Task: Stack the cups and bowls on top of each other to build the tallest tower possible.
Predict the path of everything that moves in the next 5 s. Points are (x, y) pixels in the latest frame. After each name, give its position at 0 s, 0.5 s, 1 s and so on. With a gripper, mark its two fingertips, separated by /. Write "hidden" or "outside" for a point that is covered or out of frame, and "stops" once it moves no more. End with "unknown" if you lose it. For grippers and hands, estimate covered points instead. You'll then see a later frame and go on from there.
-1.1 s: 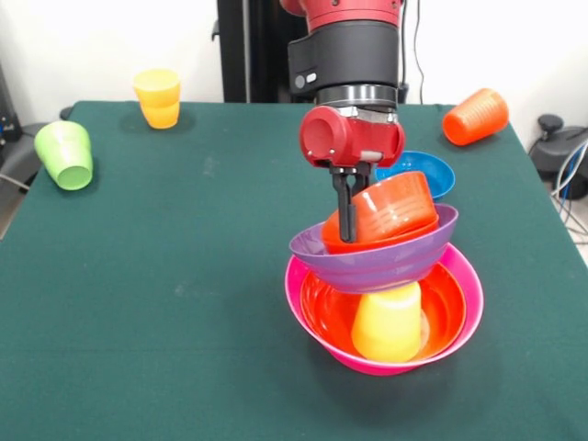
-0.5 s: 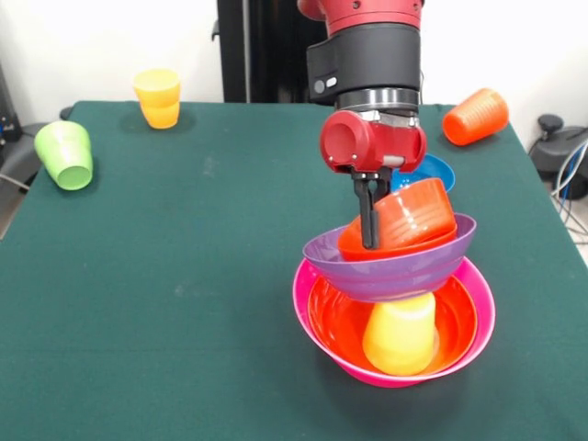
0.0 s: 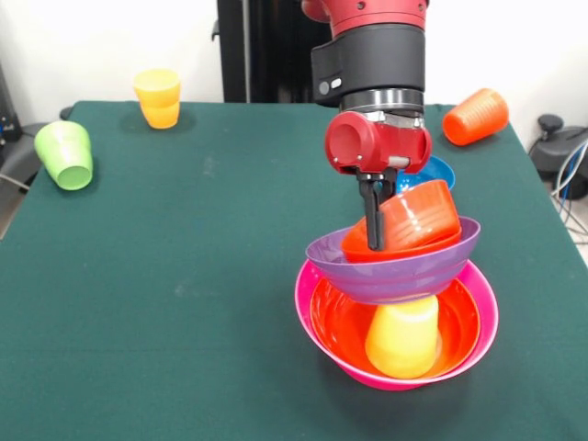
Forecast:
purple bowl: (394, 262) (390, 262) (396, 261) (400, 259) (398, 260) (398, 260) (398, 260) (402, 257) (406, 255) stops
robot gripper: (376, 248)/(387, 238) (357, 243)/(370, 234) (374, 240)/(385, 231) (385, 237)/(395, 228) (379, 238)/(390, 229) (379, 238)/(390, 229) (379, 238)/(390, 229) (371, 243)/(398, 230) (367, 247)/(397, 233) (365, 246)/(396, 232) (346, 232)/(378, 219)

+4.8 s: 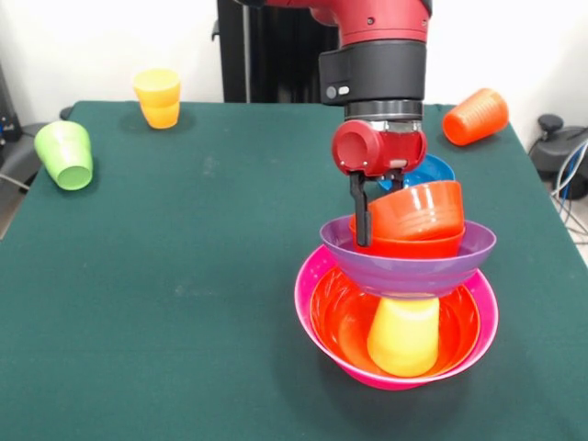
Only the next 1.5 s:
robot gripper: (364, 244)/(394, 231) (320, 214)/(353, 202) (295, 190)/(330, 177) (268, 182)/(305, 167)

